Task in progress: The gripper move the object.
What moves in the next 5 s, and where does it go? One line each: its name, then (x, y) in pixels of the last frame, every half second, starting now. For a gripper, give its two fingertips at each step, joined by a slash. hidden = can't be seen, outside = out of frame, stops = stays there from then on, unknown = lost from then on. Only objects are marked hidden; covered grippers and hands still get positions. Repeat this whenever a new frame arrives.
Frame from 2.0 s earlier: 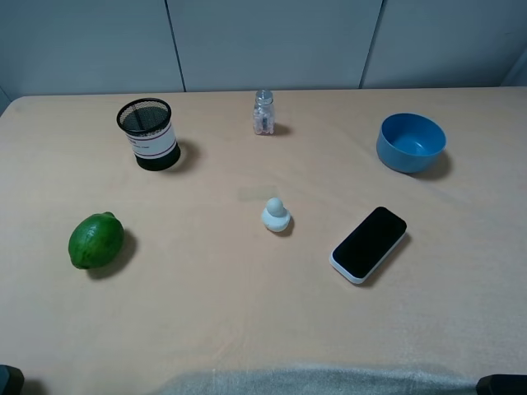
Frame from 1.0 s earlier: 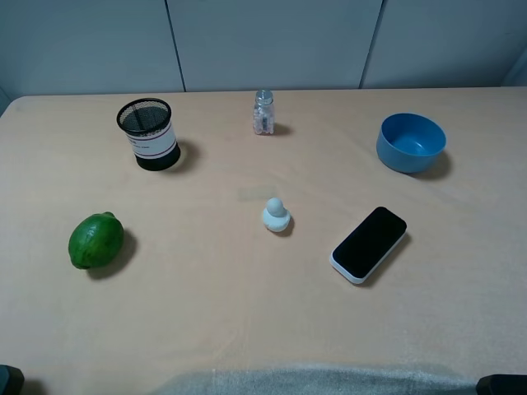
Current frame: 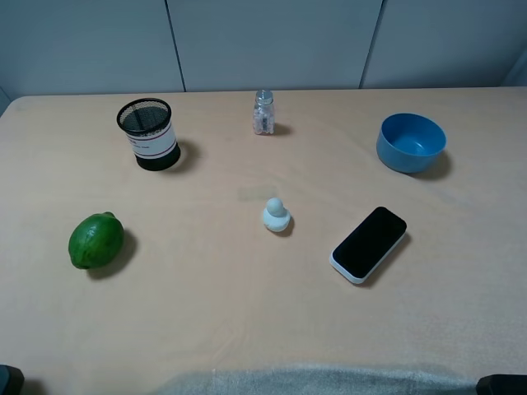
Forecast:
black robot gripper: outside outside outside outside (0, 207)/(21, 209) (0, 183)/(33, 185) (18, 196)/(65, 198) (13, 194)/(61, 198) (7, 192)/(72, 197) (2, 195)/(64, 202) (0, 197)/(60, 204)

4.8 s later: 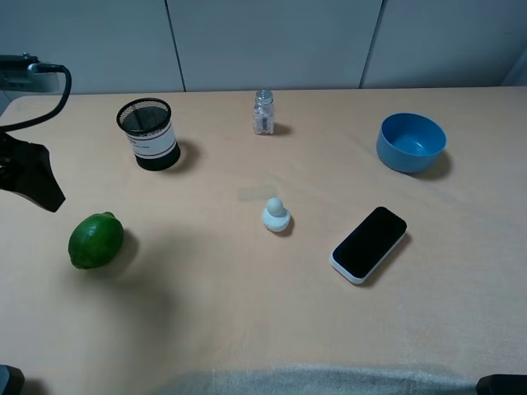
black robot gripper: (0, 197)/(60, 205) (0, 196)/(60, 203) (0, 211)/(61, 221) (25, 220)/(83, 233) (39, 222)/(96, 237) (51, 230)/(105, 249) (59, 229)/(111, 250) (64, 227)/(114, 249) (69, 228)/(117, 251) (73, 233)/(119, 255) (74, 235)/(118, 257)

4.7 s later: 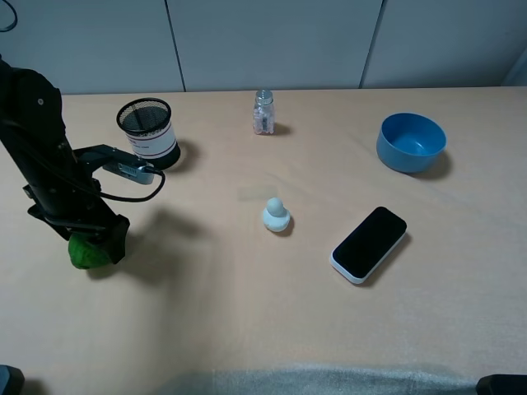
green lime: (96, 240) (95, 239) (93, 237) (94, 220) (91, 180) (64, 146) (33, 128) (39, 123) (44, 118) (59, 127) (74, 135)
black robot gripper: (74, 236)/(119, 258) (75, 234)/(117, 256) (75, 232)/(116, 253) (77, 216)/(117, 234) (71, 178)/(117, 192) (41, 147)/(93, 156) (7, 133)/(65, 137) (15, 129)/(69, 130) (23, 124)/(73, 123) (39, 133)/(85, 131) (56, 140)/(98, 139)

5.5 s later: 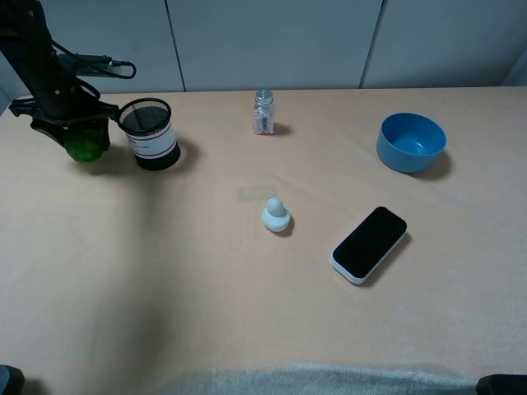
black robot gripper: (67, 146)/(107, 146) (67, 146)/(108, 146) (67, 146)/(109, 146) (66, 144)/(110, 144) (55, 130)/(97, 129) (24, 89)/(59, 85) (0, 58)/(30, 52) outside outside outside outside

